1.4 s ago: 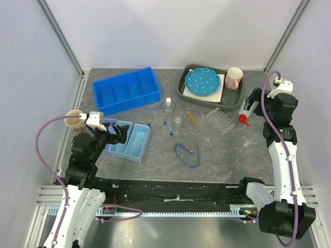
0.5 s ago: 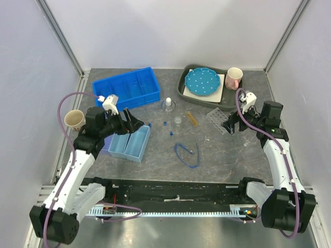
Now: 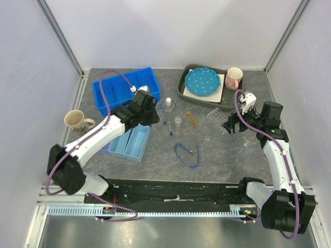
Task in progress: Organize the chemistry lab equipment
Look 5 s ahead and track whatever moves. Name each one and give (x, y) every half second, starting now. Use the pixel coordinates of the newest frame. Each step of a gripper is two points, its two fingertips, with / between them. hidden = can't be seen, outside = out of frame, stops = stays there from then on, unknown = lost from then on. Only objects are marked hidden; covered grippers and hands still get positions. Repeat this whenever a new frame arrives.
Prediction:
blue-capped test tube: (145, 122) (148, 125) (151, 127) (155, 129) (157, 128) (160, 127) (163, 126) (184, 125) (202, 123) (200, 117) (200, 116)
robot's left gripper: (154, 120)/(158, 119) (156, 121)/(160, 120) (152, 126)/(159, 124) (149, 127)/(156, 125) (153, 126)/(155, 125) (152, 125)/(153, 125) (162, 120)/(163, 120) (186, 123)/(187, 124) (203, 116)/(204, 117) (201, 110)/(202, 110) (200, 110)/(201, 110)
robot's right gripper: (222, 124)/(236, 115) (223, 123)/(237, 114) (224, 123)/(237, 114) (224, 123)/(237, 114) (224, 123)/(237, 114) (224, 124)/(237, 115) (222, 126)/(234, 116) (203, 135)/(207, 124) (200, 128)/(203, 121) (195, 130)/(196, 127) (195, 130)/(196, 128)

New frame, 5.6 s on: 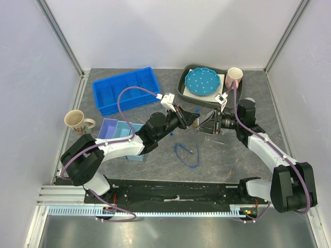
blue-capped test tube: (198, 119) (199, 120) (203, 123) (200, 129) (199, 130) (199, 130) (194, 134) (192, 141) (195, 145) (194, 143) (193, 142)
robot's left gripper: (198, 114)/(199, 114) (195, 115)/(201, 116) (181, 119)/(189, 120) (190, 130)/(194, 134) (195, 128)/(199, 132) (201, 128)/(203, 130) (198, 130)/(199, 131) (193, 143)/(194, 144) (198, 146)/(199, 147) (200, 143)/(200, 144) (198, 140)/(199, 141)
robot's right gripper: (195, 129)/(196, 127) (197, 129)/(197, 128) (203, 130)/(204, 128) (199, 136)/(200, 135) (198, 137)/(199, 136) (198, 138)/(198, 136) (201, 144)/(201, 133) (204, 141)/(203, 130) (195, 142)/(195, 132) (192, 137)/(193, 131) (192, 136)/(192, 132)

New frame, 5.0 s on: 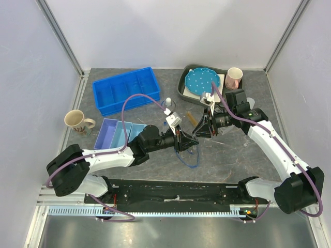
blue-capped test tube: (193, 142) (200, 133) (207, 122) (217, 113) (216, 111) (215, 111) (214, 111) (212, 112) stops
robot's left gripper: (198, 140)/(198, 141) (196, 139)/(199, 143) (169, 128)/(180, 138) (150, 136)/(162, 143) (148, 137)/(161, 143) (148, 137)/(161, 143) (148, 138)/(160, 144) (148, 139)/(161, 145) (153, 140)/(165, 144) (162, 134)/(169, 134) (163, 128)/(167, 128)
robot's right gripper: (192, 136)/(192, 133) (193, 135)/(193, 134) (206, 119)/(207, 118) (216, 106)/(218, 105) (214, 106)/(215, 105) (213, 106)/(214, 106) (212, 108)/(214, 107) (210, 109)/(214, 107) (212, 106)/(219, 102) (212, 112)/(219, 104) (214, 115)/(221, 107)

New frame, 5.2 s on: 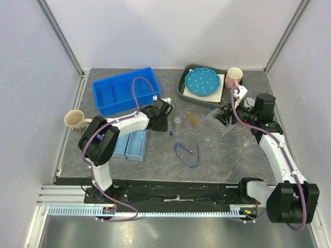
blue-capped test tube: (166, 129) (166, 129) (166, 129) (171, 128) (178, 128) (184, 127) (185, 127) (187, 128) (198, 124) (214, 112) (218, 110)
robot's left gripper: (161, 130)/(166, 130) (161, 130)/(166, 130) (159, 129)/(161, 129) (154, 129)/(155, 130) (169, 131)/(170, 131) (182, 130)/(183, 131) (185, 131)/(186, 132) (184, 131)/(187, 133) (162, 120)/(173, 127) (144, 132)/(157, 137) (142, 133)/(155, 137)
robot's right gripper: (214, 115)/(221, 108) (214, 115)/(221, 108) (214, 115)/(221, 108) (212, 119)/(219, 110) (197, 128)/(200, 120) (187, 127)/(189, 123) (185, 128)/(187, 125) (186, 127)/(186, 127) (201, 117)/(202, 116) (215, 107)/(217, 107) (218, 104)/(220, 104)

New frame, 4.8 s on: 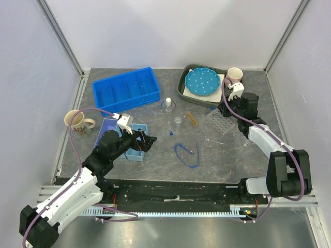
blue-capped test tube: (170, 128) (170, 128) (170, 128) (170, 128) (170, 128) (170, 128) (170, 128) (170, 128) (172, 127) (170, 129) (163, 134)
robot's left gripper: (142, 132)/(155, 137) (142, 133)/(155, 138) (142, 133)/(155, 138) (142, 134)/(155, 138) (143, 134)/(156, 138) (150, 136)/(163, 137) (157, 132)/(168, 130) (160, 123)/(169, 122) (162, 124)/(169, 123) (163, 124)/(167, 124) (160, 127)/(161, 126)
robot's right gripper: (218, 105)/(220, 105) (216, 106)/(218, 105) (216, 107)/(217, 107) (214, 108)/(218, 107) (217, 104)/(221, 103) (219, 101)/(227, 97) (223, 104)/(230, 99) (222, 106)/(229, 101) stops

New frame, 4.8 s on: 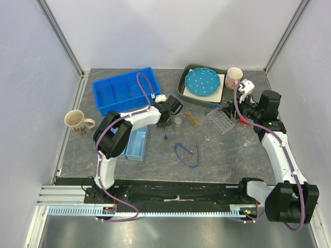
blue-capped test tube: (165, 132) (157, 139) (166, 131) (184, 121) (189, 118) (190, 118) (191, 126) (190, 135) (190, 137) (190, 138) (189, 140)
robot's left gripper: (162, 126)/(164, 125) (156, 132)/(157, 132) (162, 123)/(163, 122) (183, 110)/(184, 110) (189, 108)/(190, 108) (179, 110)/(191, 111) (183, 126)/(188, 128) (187, 135)/(190, 136) (188, 136)/(191, 137) (185, 138)/(188, 139) (187, 138)/(188, 138)
robot's right gripper: (221, 107)/(227, 102) (219, 110)/(225, 104) (206, 117)/(210, 111) (187, 125)/(189, 122) (185, 124)/(186, 123) (188, 123)/(189, 123) (192, 134)/(192, 132) (190, 139)/(190, 137) (189, 141)/(189, 140) stops

